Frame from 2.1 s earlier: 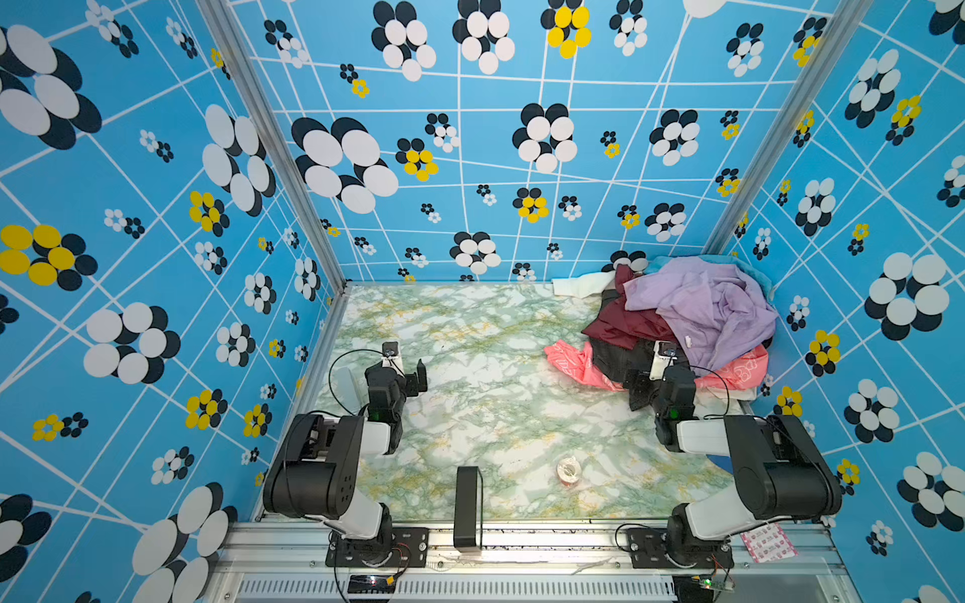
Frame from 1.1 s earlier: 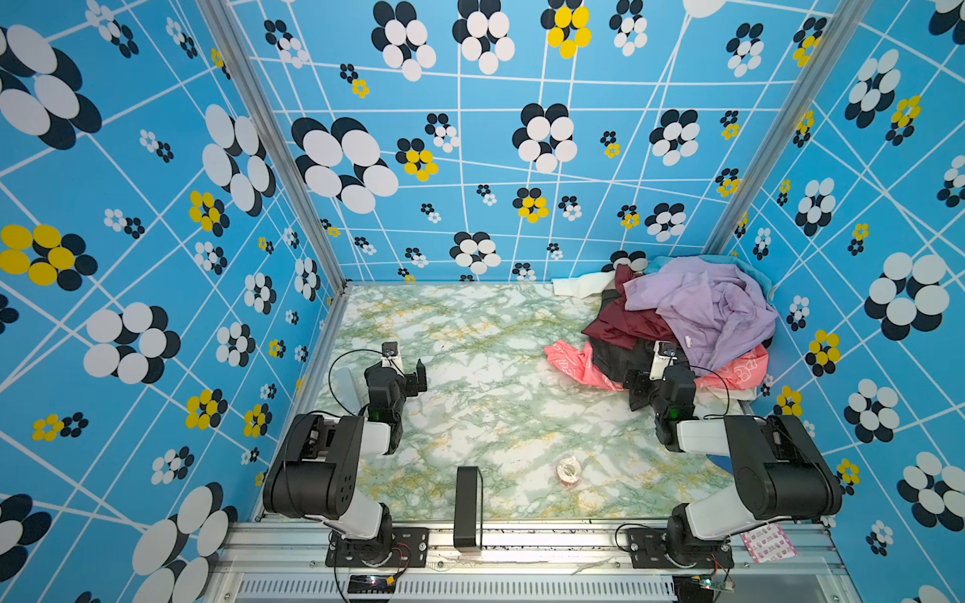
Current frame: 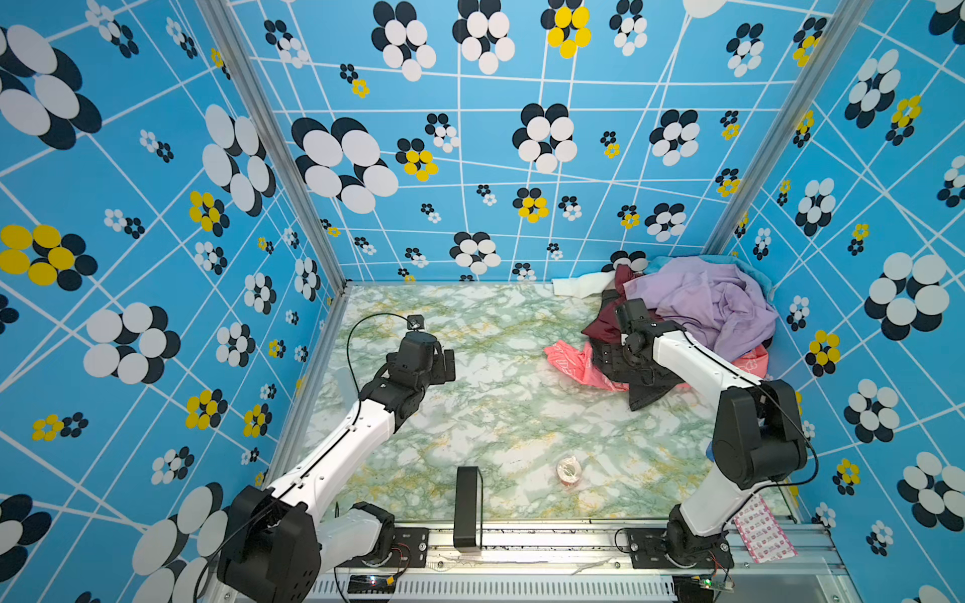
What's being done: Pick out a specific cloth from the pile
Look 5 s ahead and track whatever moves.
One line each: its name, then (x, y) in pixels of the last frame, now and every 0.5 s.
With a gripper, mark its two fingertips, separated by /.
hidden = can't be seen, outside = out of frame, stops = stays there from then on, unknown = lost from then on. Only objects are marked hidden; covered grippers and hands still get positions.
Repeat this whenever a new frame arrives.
dark grey jeans: (635, 366) (635, 366) (637, 362) (645, 348) (652, 350) (660, 339) (667, 333) (675, 326) (682, 317) (695, 301) (715, 283)
right gripper: (615, 339)/(650, 339) (620, 345)/(648, 345) (639, 338)/(647, 338) (662, 318)/(669, 318) (680, 305)/(688, 305) (697, 289)/(704, 289) (709, 277)/(717, 277) (721, 262)/(730, 262) (739, 250)/(749, 250) (780, 231)/(793, 230) (842, 197)/(856, 195)

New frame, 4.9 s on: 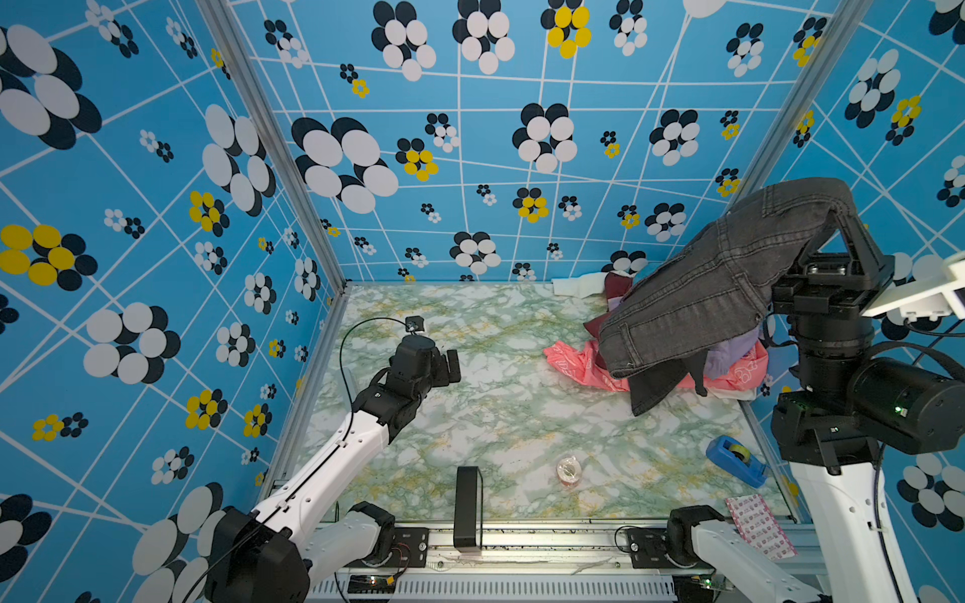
dark grey jeans: (710, 288) (733, 265) (796, 277) (653, 277) (591, 283) (577, 280) (574, 280) (573, 288) (566, 299) (518, 281) (459, 256)
maroon cloth: (624, 324) (620, 336) stops
lavender shirt: (709, 315) (704, 317) (689, 314) stops
left gripper: (401, 354)/(454, 351) (401, 354)/(454, 351) (406, 351)/(458, 347) (452, 336)/(493, 335) (499, 314)/(529, 321) (517, 286)/(543, 301) (527, 279)/(550, 296) (542, 275)/(559, 289) (547, 277)/(555, 284) (485, 239)/(491, 244) (430, 206)/(436, 210)
right gripper: (831, 204)/(844, 202) (885, 169)/(900, 167) (959, 161)/(963, 163) (737, 113)/(748, 110) (624, 140)/(633, 136) (594, 139)/(603, 133) (580, 145)/(588, 139) (551, 156)/(557, 150) (533, 182)/(540, 174) (544, 216)/(546, 197) (565, 239)/(564, 219)

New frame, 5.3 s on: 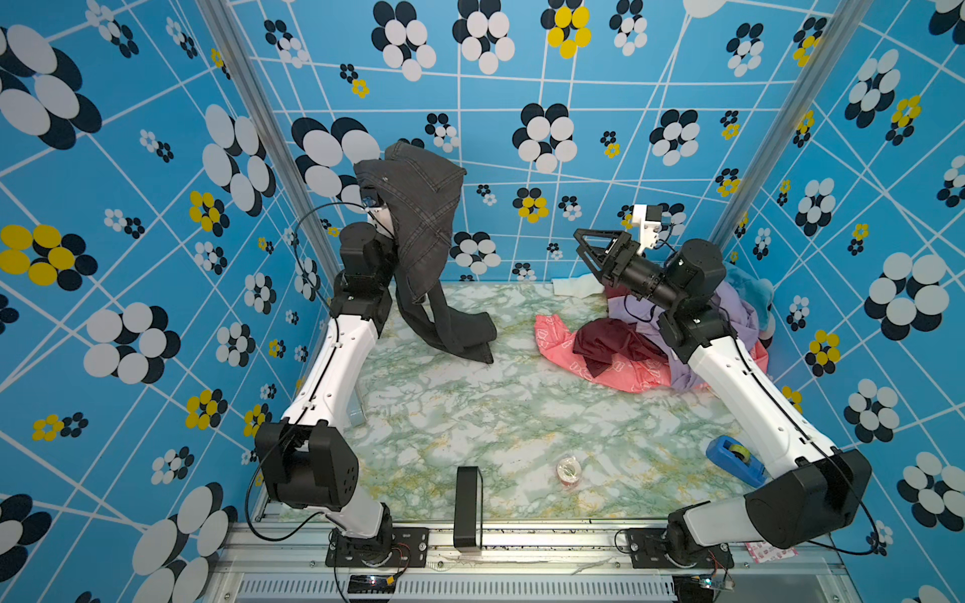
dark grey jeans: (424, 241) (418, 286) (422, 324) stops
left gripper: (401, 188)/(407, 193) (400, 247)/(406, 252) (405, 293)/(419, 297) (390, 294)/(420, 298) (363, 286)/(403, 289) (358, 314)/(403, 315) (368, 347)/(414, 349) (367, 361)/(413, 362) (371, 366)/(415, 367) stops
right gripper: (577, 250)/(576, 232) (577, 267)/(574, 248) (576, 278)/(573, 258) (579, 283)/(575, 263) (591, 286)/(596, 271) (608, 302)/(634, 295) (628, 332)/(665, 329) (642, 355)/(681, 354) (641, 361)/(680, 362) (637, 364)/(676, 367) (632, 366)/(672, 368)

